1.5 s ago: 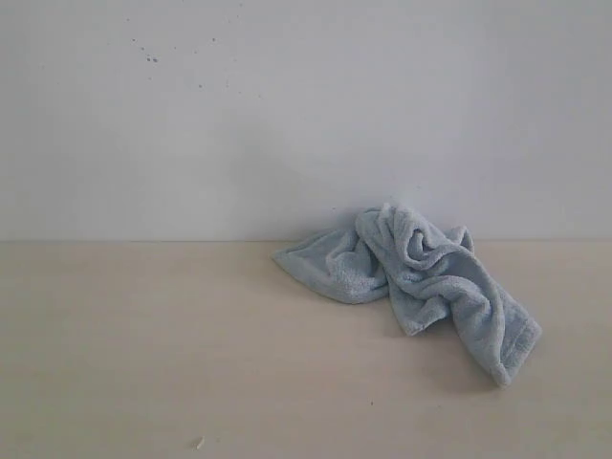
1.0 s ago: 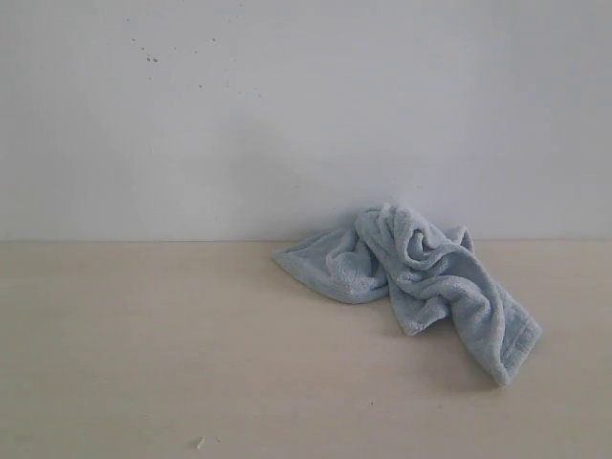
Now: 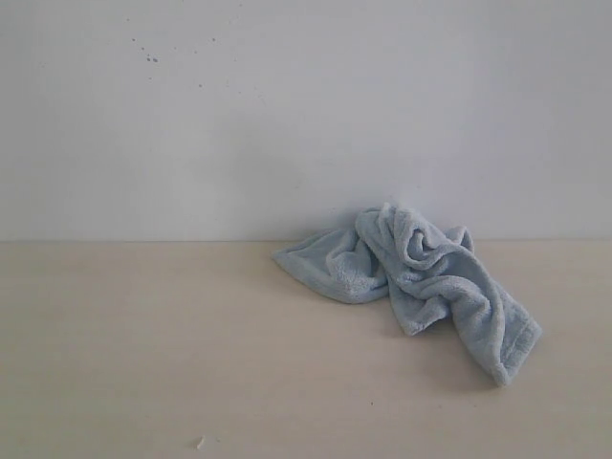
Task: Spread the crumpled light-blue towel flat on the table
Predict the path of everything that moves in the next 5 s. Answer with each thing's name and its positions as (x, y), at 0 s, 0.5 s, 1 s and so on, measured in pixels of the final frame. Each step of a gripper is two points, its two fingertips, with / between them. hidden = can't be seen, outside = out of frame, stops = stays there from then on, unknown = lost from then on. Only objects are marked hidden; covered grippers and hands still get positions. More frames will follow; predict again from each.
light-blue towel: (421, 280) (421, 280) (421, 280) (421, 280) (421, 280) (431, 288) (491, 300) (488, 338) (484, 347) stops
robot's right gripper: outside outside (478, 349)/(521, 322) (474, 362)/(512, 335) (467, 385)/(504, 362) (593, 365)/(595, 363) outside stops

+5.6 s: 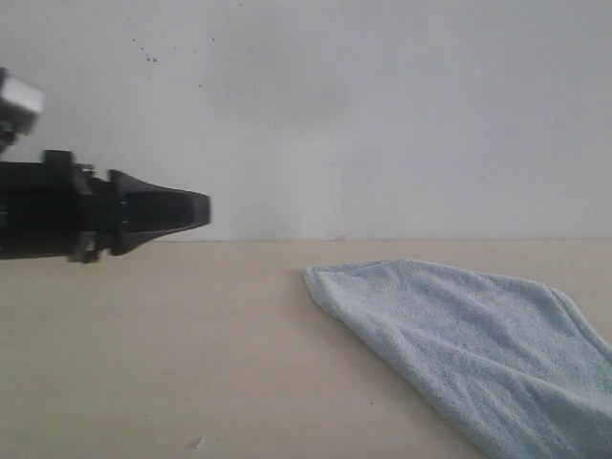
light-blue towel: (484, 347) (484, 347) (484, 347) (484, 347) (484, 347) (484, 347) (484, 347) (472, 352) (456, 359) stops
robot's left gripper: (191, 213)/(214, 213) (372, 229)/(401, 243) (386, 244)/(399, 253) (359, 230)/(368, 236) (264, 227)/(272, 228) (332, 253)/(339, 254) (325, 281)/(332, 283) (295, 308)/(298, 308) (244, 316)/(246, 315) (273, 267)/(274, 268) (302, 263)/(304, 264)

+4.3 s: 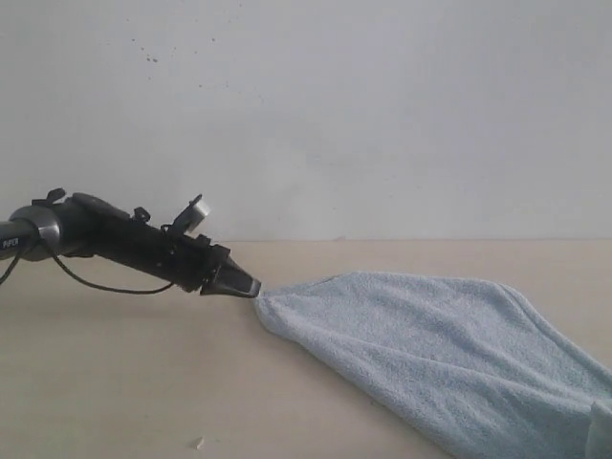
light-blue towel: (456, 359) (456, 359) (456, 359) (442, 362) (395, 382) (350, 398) (350, 398) (350, 398) (350, 398) (361, 401) (370, 404)
robot's left gripper: (261, 289)/(262, 289) (296, 264)/(298, 265) (299, 295)/(301, 296) (281, 308)/(283, 309) (187, 356)/(190, 357) (93, 355)/(97, 356) (220, 284)/(247, 299) (252, 289)/(280, 305) (268, 304)/(294, 325) (296, 333)/(298, 335) (346, 369)/(348, 372)

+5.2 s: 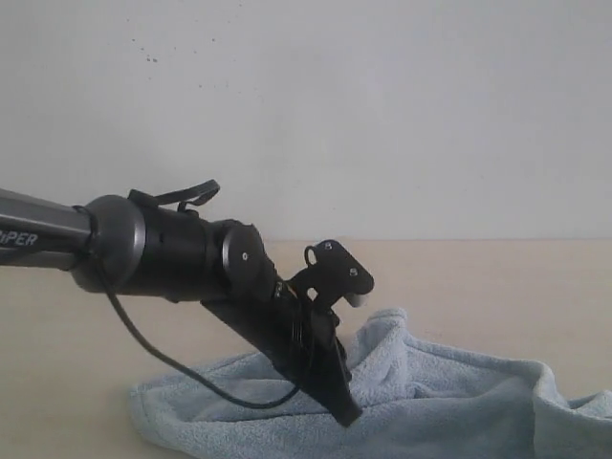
light-blue towel: (371, 404) (373, 404) (374, 404) (373, 405) (371, 406) (371, 406) (375, 409) (386, 416) (392, 421) stops
robot's left gripper: (343, 379)/(345, 382) (318, 372)/(320, 375) (278, 363)/(280, 366) (264, 386)/(267, 389) (321, 314)/(323, 317) (332, 314)/(335, 317) (362, 367)/(365, 370) (431, 406)/(434, 410) outside (385, 342)/(411, 372) (402, 347)/(434, 382)

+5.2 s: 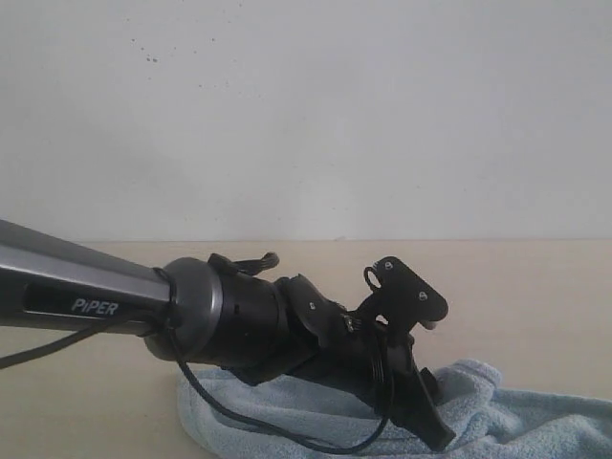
light-blue towel: (392, 421) (390, 416) (388, 411) (389, 419) (391, 436) (392, 443) stops
robot's left gripper: (406, 366)/(438, 402) (421, 383)/(450, 415) (402, 366)/(407, 371) (301, 333)/(306, 337) outside (392, 370)/(439, 442) (308, 330)/(347, 377) (348, 376)/(385, 428) (369, 412)/(399, 453) (400, 369)/(410, 380) (363, 383)/(404, 436)

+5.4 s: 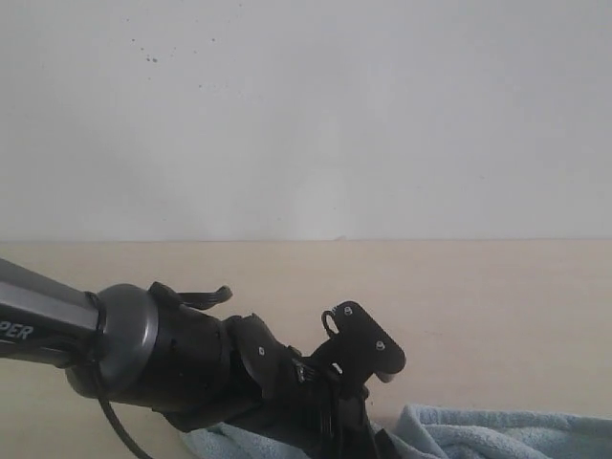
light-blue towel: (394, 443) (397, 444) (406, 443) (430, 456) (430, 456) (430, 456) (430, 456) (426, 455) (426, 454) (382, 435) (349, 421)
robot's left gripper: (357, 417)/outside (374, 430)/(377, 434) (387, 392)/(391, 396) outside outside outside (312, 449)/outside outside outside (343, 422)/(349, 430) (194, 221)/(201, 224)

